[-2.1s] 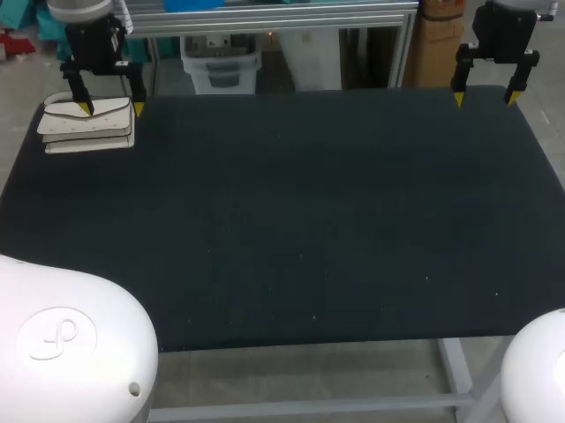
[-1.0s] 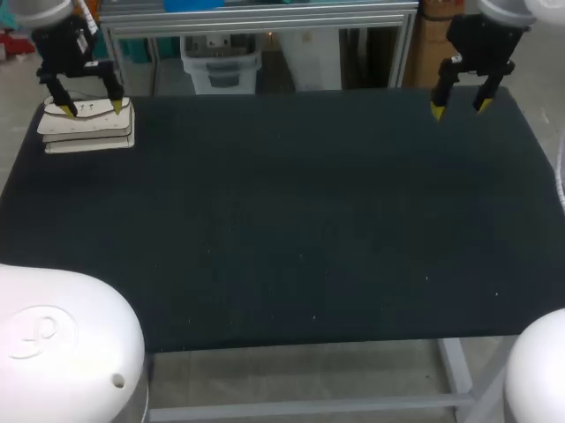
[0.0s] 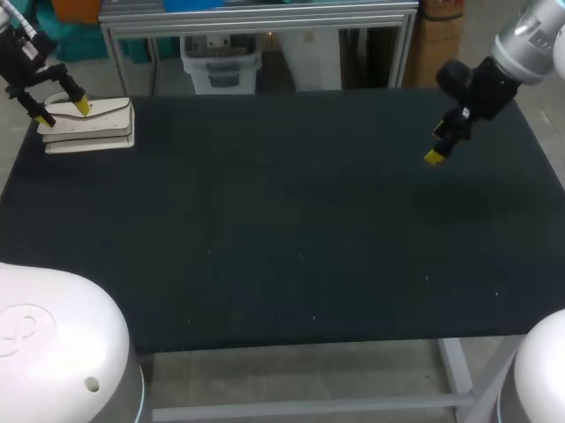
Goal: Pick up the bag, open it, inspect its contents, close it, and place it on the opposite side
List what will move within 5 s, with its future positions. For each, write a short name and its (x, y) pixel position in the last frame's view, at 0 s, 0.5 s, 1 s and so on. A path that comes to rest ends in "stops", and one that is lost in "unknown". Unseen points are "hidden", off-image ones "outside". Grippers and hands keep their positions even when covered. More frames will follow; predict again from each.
white handbag: (87, 123) (87, 123) (87, 123) (87, 123) (87, 123) (88, 123) (103, 128) (127, 142) (143, 152) (151, 157) (159, 163)
robot's left gripper: (66, 114) (54, 109) (36, 113) (37, 114) (41, 115) (47, 124) (57, 129) (83, 140) (107, 149) (118, 156) (113, 161)
robot's right gripper: (437, 143) (424, 146) (414, 169) (403, 182) (395, 184) stops

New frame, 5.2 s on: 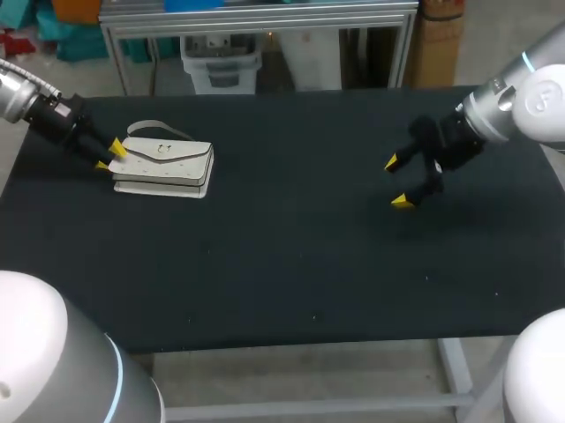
white handbag: (162, 165) (162, 165) (167, 169) (170, 173) (178, 174) (202, 180) (226, 185) (245, 187) (264, 189) (278, 197) (281, 197)
robot's left gripper: (114, 158) (118, 158) (123, 166) (127, 167) (135, 168) (156, 173) (182, 182) (203, 183) (223, 190) (235, 196) (242, 195)

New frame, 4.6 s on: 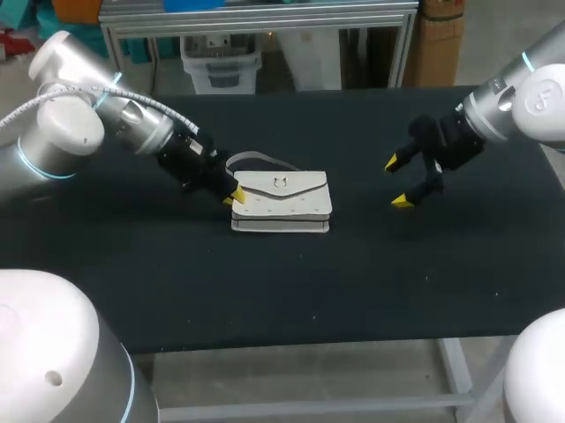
robot's left gripper: (238, 198) (241, 196) (237, 198) (215, 184) (188, 167) (190, 154) (189, 152) (203, 148) (212, 151) (211, 156) (216, 159)
robot's right gripper: (395, 183) (395, 183) (395, 183) (395, 183) (386, 169) (367, 171) (363, 173) (335, 186) (334, 197) (326, 202) (323, 203)

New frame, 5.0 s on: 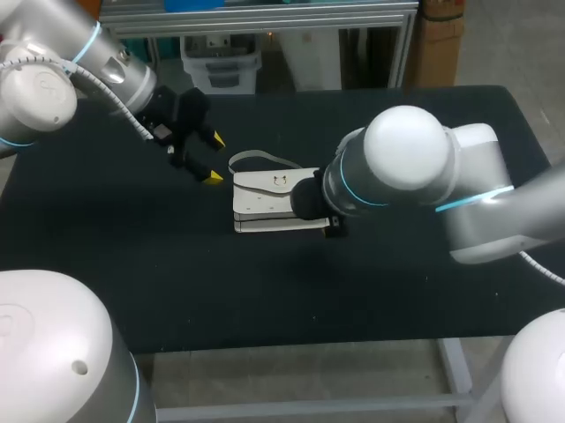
robot's left gripper: (216, 159) (219, 163) (221, 164) (221, 166) (222, 167) (225, 166) (232, 167) (240, 170) (243, 180) (259, 193) (264, 192)
robot's right gripper: (323, 203) (319, 200) (313, 197) (314, 196) (312, 198) (312, 203) (310, 211) stops

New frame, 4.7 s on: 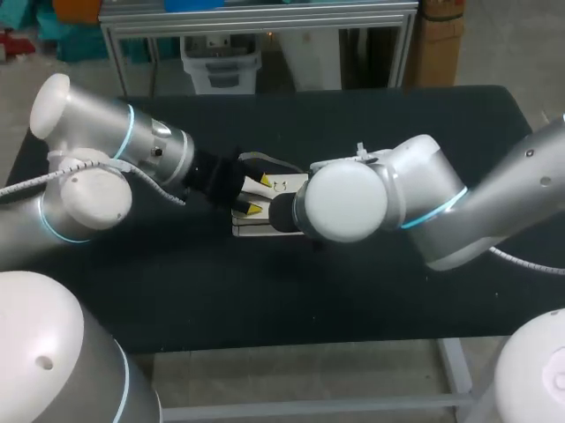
robot's left gripper: (261, 194) (263, 188) (264, 190) (267, 188) (265, 173) (253, 162) (255, 170) (259, 172) (262, 167) (264, 164) (263, 161)

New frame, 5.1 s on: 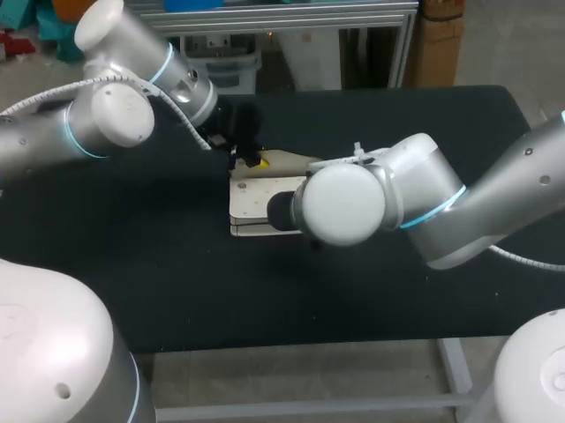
white handbag: (279, 194) (276, 187) (274, 179) (271, 172) (274, 170) (279, 173) (282, 176) (281, 178) (280, 178) stops
robot's left gripper: (264, 160) (262, 145) (262, 137) (256, 129) (256, 120) (263, 127) (263, 130) stops
robot's right gripper: (309, 208) (313, 188) (322, 178) (327, 168) (325, 163) (315, 146) (306, 146) (304, 155) (301, 158) (299, 165) (299, 175)

